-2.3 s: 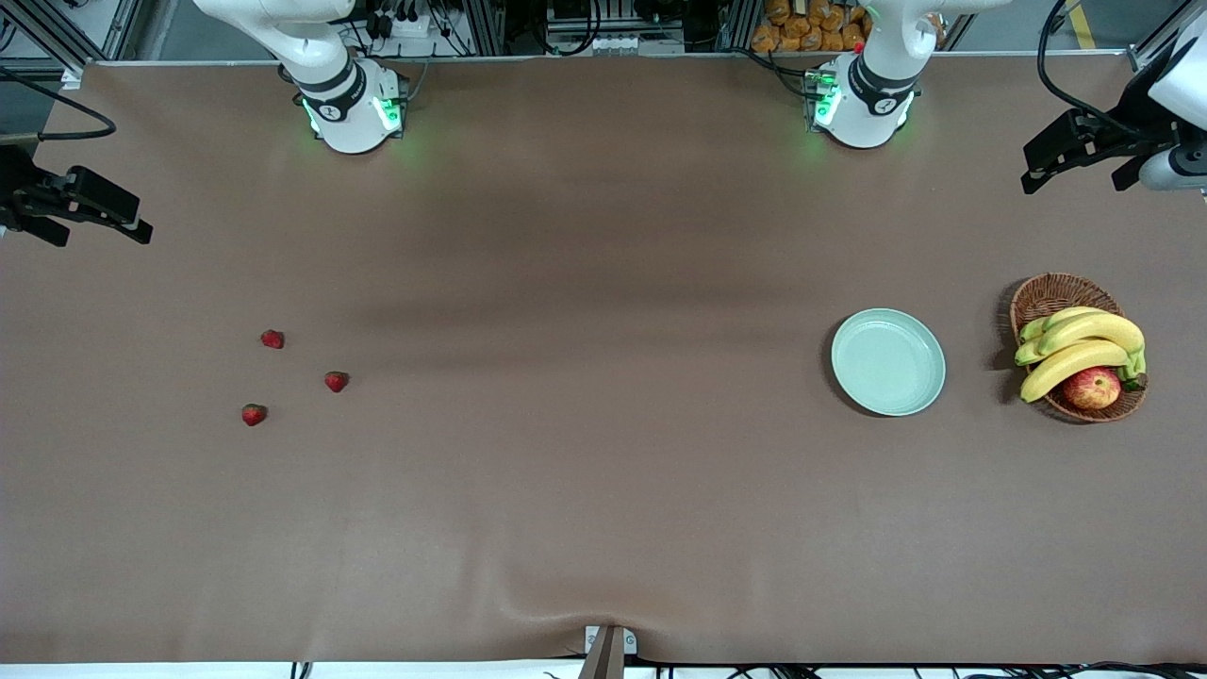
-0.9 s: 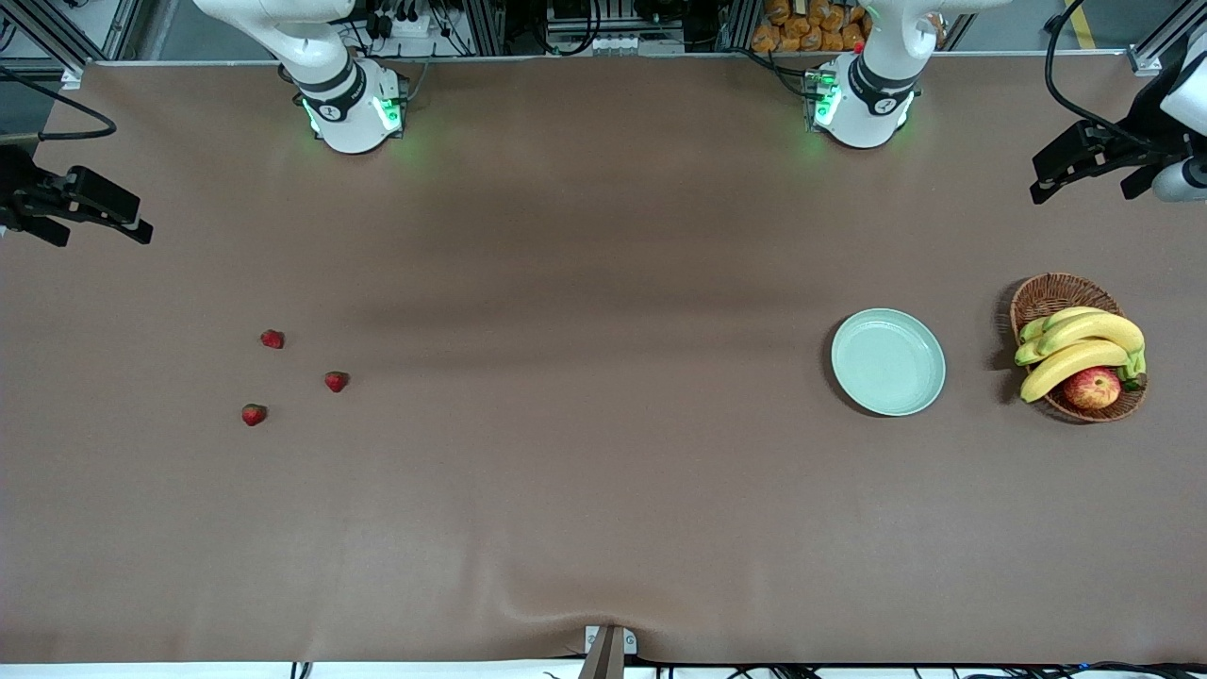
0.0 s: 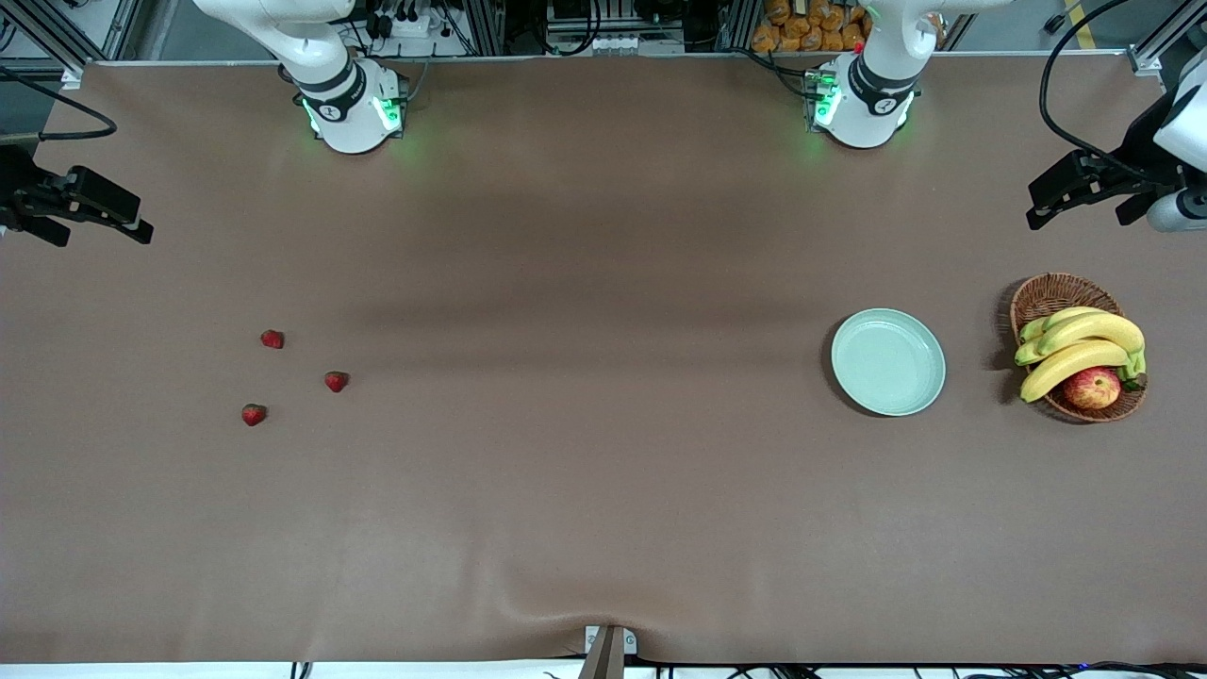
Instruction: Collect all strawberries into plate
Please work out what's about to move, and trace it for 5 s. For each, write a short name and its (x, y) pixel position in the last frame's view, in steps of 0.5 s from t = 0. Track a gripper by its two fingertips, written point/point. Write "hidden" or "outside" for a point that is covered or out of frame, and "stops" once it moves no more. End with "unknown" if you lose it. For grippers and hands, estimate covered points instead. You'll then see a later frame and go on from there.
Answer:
robot's left gripper: (1033, 224)/(1115, 219) (1027, 229)/(1108, 224) (1021, 231)/(1101, 226) (1021, 231)/(1102, 226) (1020, 231)/(1100, 226) (1012, 233)/(1091, 228) (1007, 234)/(1085, 228) (1003, 237)/(1080, 232) (990, 251)/(1064, 246) (969, 268)/(1041, 265) (956, 296)/(1025, 294)

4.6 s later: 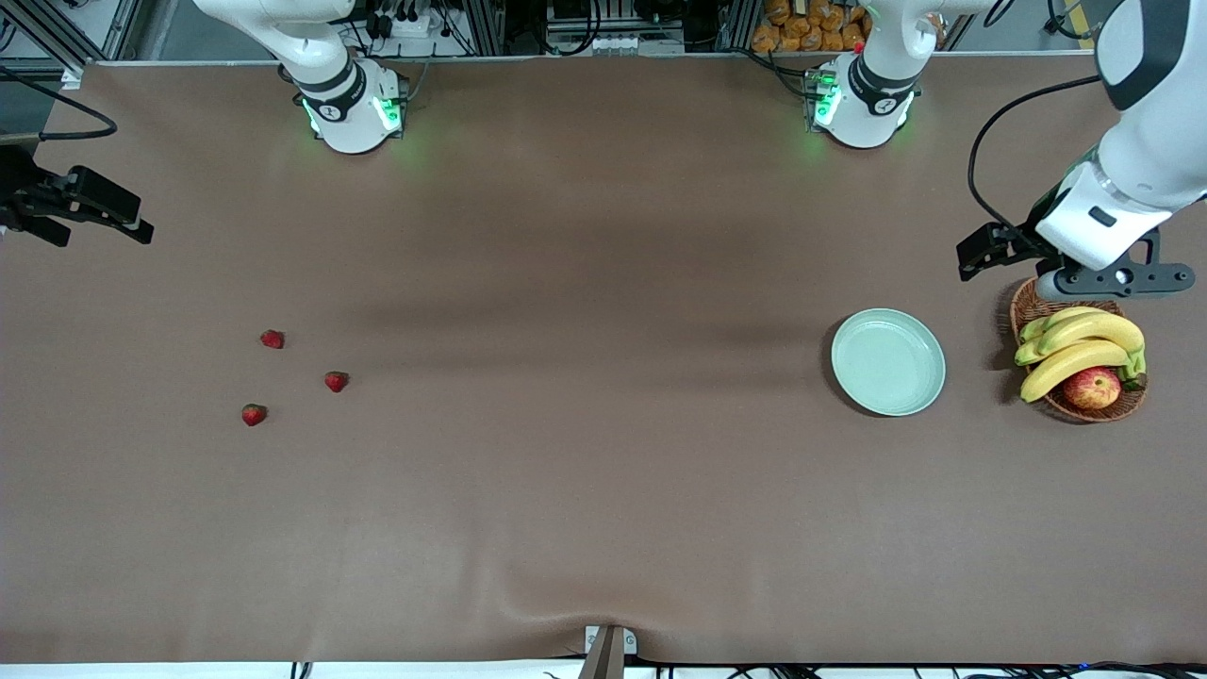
red strawberry: (336, 381) (336, 381) (336, 381) (336, 381) (336, 381) hidden hidden hidden (348, 392) (436, 396) hidden
robot's left gripper: (965, 276)/(1036, 273) (953, 303)/(1022, 301) (940, 330)/(1007, 328) (922, 348)/(986, 347) (908, 353)/(970, 353) (883, 354)/(944, 351) (869, 358)/(930, 354) (853, 362)/(912, 357) stops
robot's right gripper: (73, 240)/(149, 237) (73, 240)/(149, 237) (150, 288)/(220, 282) (214, 366)/(275, 362) (299, 395)/(350, 399) (314, 386)/(362, 391) (309, 379)/(354, 386) (329, 378)/(344, 381) (343, 389)/(358, 390) (436, 402)/(454, 398) (561, 342)/(577, 334)

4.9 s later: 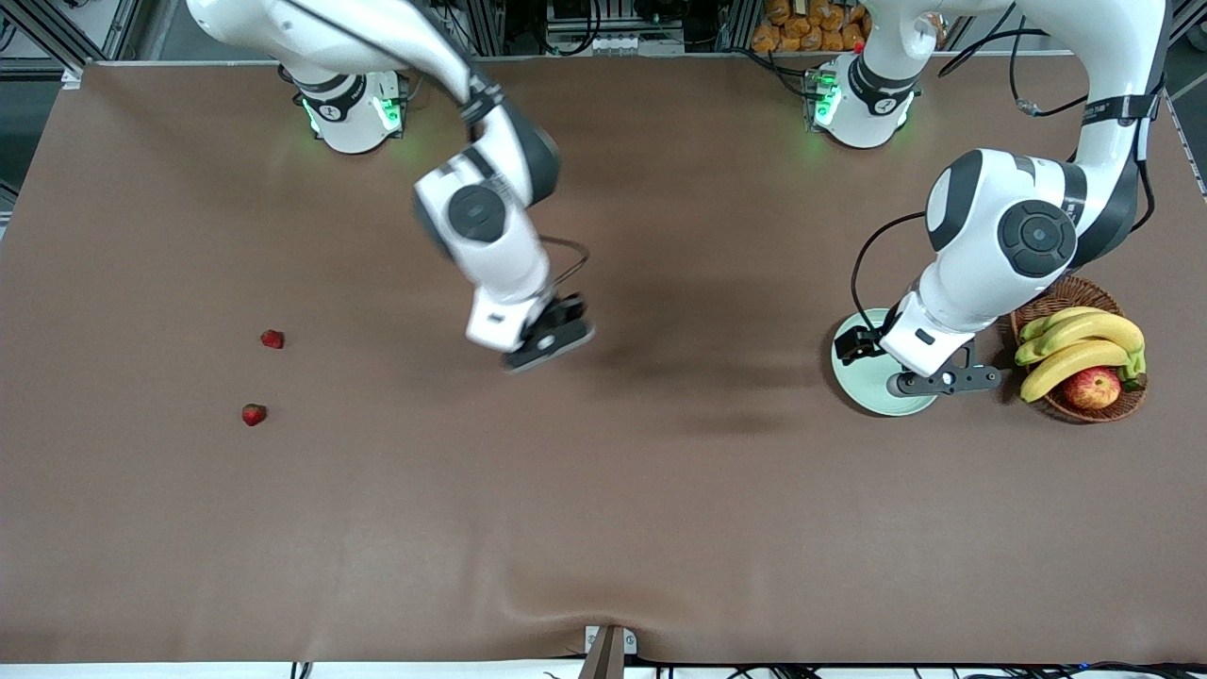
robot's left gripper: (847, 362)/(904, 357) (841, 359)/(898, 355) (840, 357)/(898, 353) (840, 356)/(898, 352) (782, 345)/(837, 335) (672, 346)/(717, 317) (643, 355)/(676, 318) (634, 356)/(661, 319) (630, 353)/(653, 321) (641, 347)/(650, 334) (662, 370)/(671, 356)
robot's right gripper: (543, 351)/(560, 343) (634, 322)/(648, 312) (636, 327)/(659, 311) (566, 375)/(613, 351) (351, 419)/(412, 417) (186, 420)/(241, 436) (196, 404)/(244, 422) (227, 397)/(270, 414) (253, 398)/(278, 408) (247, 411)/(264, 418) (242, 416)/(255, 421)

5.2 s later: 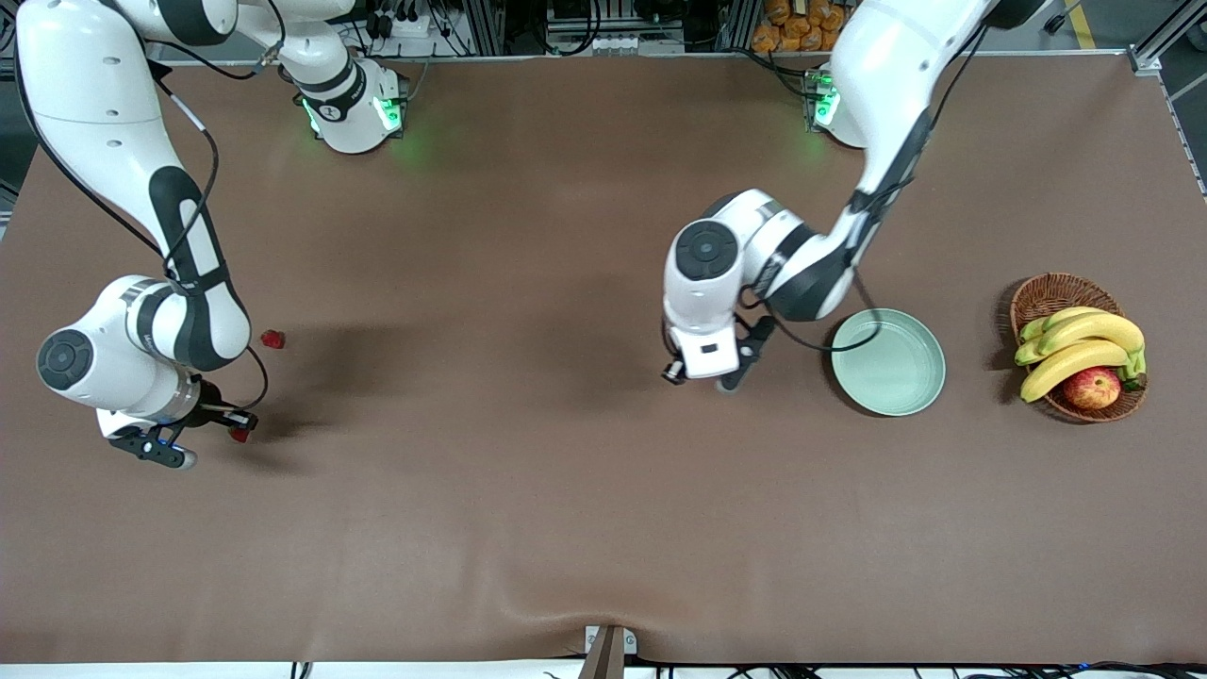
red strawberry: (239, 434) (352, 412) (464, 391) (565, 371) (611, 359) (658, 347) (654, 352) (650, 357) (647, 360) hidden hidden
robot's left gripper: (685, 375)/(695, 360) (750, 384)/(761, 368) (835, 380)/(848, 366) (872, 368)/(886, 355) (895, 370)/(909, 359) (890, 367)/(903, 356) (882, 374)/(913, 347) (837, 381)/(880, 353) (727, 368)/(768, 335) (644, 373)/(680, 338) (623, 371)/(657, 336)
robot's right gripper: (238, 419)/(251, 424) (277, 431)/(293, 431) (428, 420)/(444, 414) (565, 358)/(578, 348) (636, 326)/(645, 315) (645, 350)/(654, 339) (634, 371)/(652, 350) (607, 397)/(642, 362) (474, 437)/(523, 410) (298, 429)/(359, 420) (222, 367)/(280, 371)

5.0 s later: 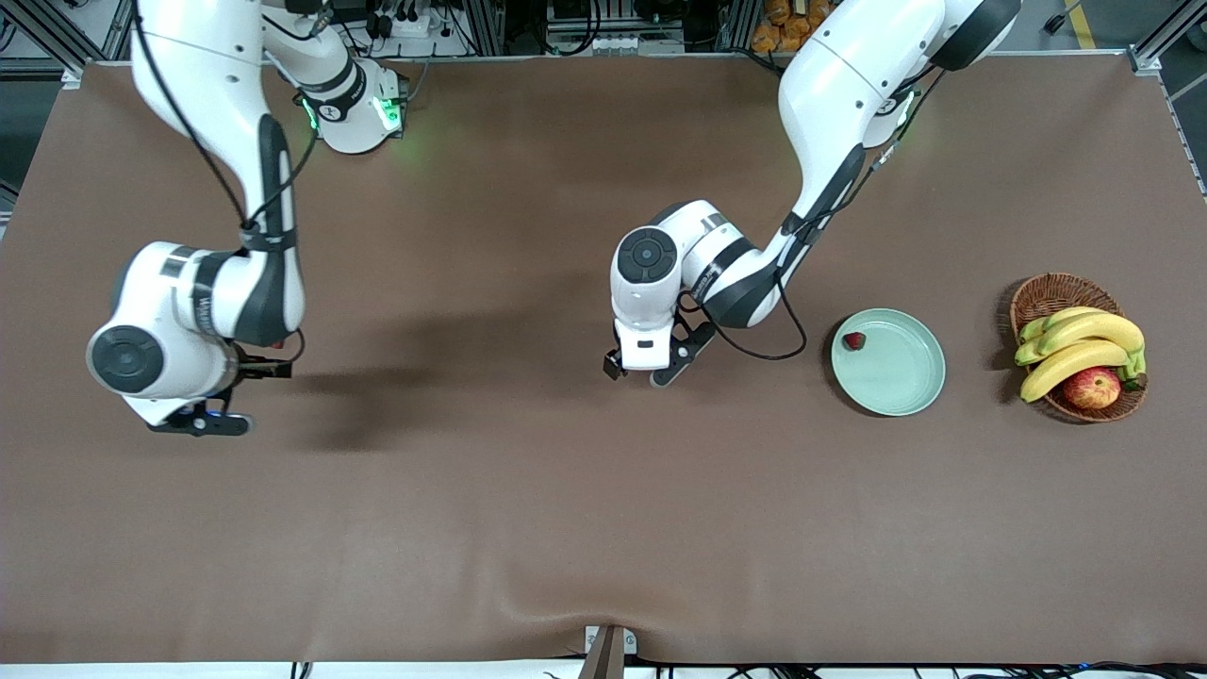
red strawberry: hidden (272, 339) hidden hidden hidden hidden (274, 354) (275, 385) hidden hidden hidden
robot's left gripper: (623, 371)/(657, 336) (641, 387)/(671, 350) (633, 391)/(662, 353) (631, 385)/(659, 348) (635, 377)/(649, 359) (642, 377)/(653, 363) (696, 391)/(708, 376) (793, 389)/(808, 376) (867, 364)/(884, 355) (895, 361)/(913, 354) (906, 359)/(923, 352)
robot's right gripper: (221, 367)/(279, 370) (202, 343)/(256, 338) (235, 346)/(283, 337) (240, 347)/(287, 335) (248, 342)/(293, 331) (266, 338)/(283, 334) (263, 352)/(279, 347) (292, 401)/(308, 392) (400, 410)/(413, 397) (522, 389)/(531, 373) (625, 360)/(631, 344)

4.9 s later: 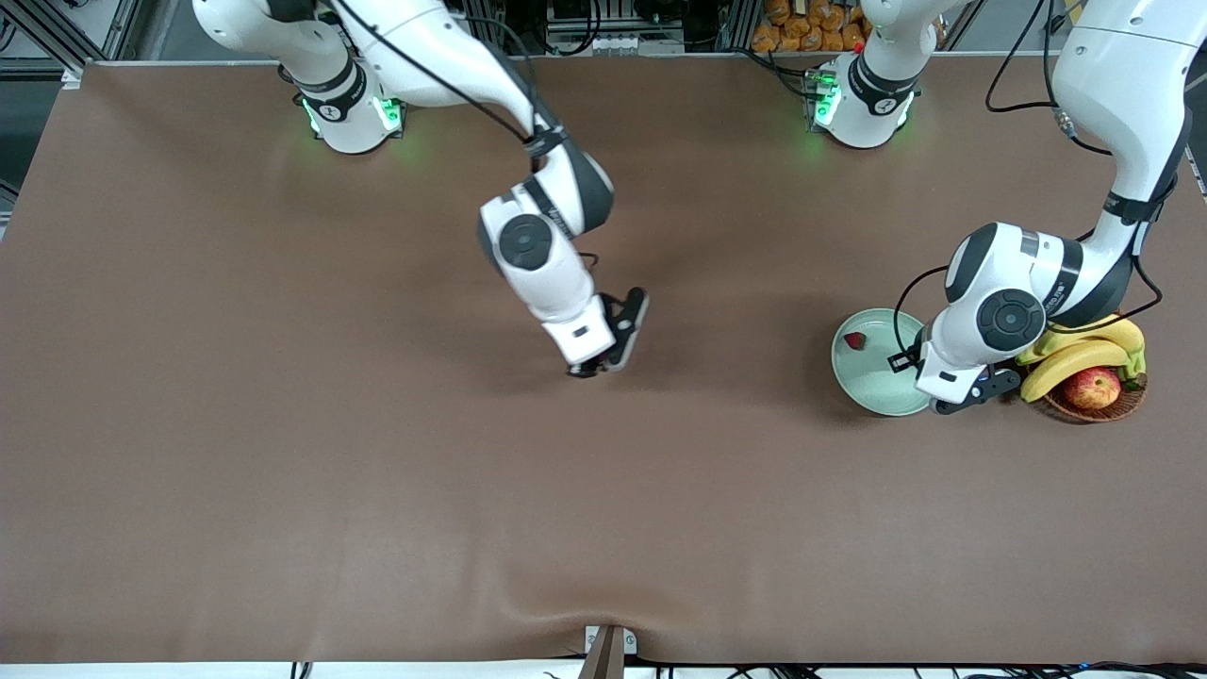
robot's left gripper: (906, 360)/(924, 353) (901, 358)/(918, 351) (894, 364)/(921, 352) (845, 354)/(895, 333) (769, 346)/(816, 319) (712, 351)/(758, 327) (684, 371)/(728, 348) (685, 378)/(727, 356) (694, 376)/(736, 357) (705, 374)/(747, 358) (681, 368)/(720, 353)
robot's right gripper: (602, 368)/(608, 352) (649, 352)/(655, 337) (649, 371)/(656, 356) (627, 407)/(648, 365) (508, 473)/(547, 430) (369, 451)/(421, 411) (261, 383)/(317, 344) (225, 335)/(289, 307) (138, 275)/(209, 261) (88, 244)/(158, 238) (62, 215)/(137, 215)

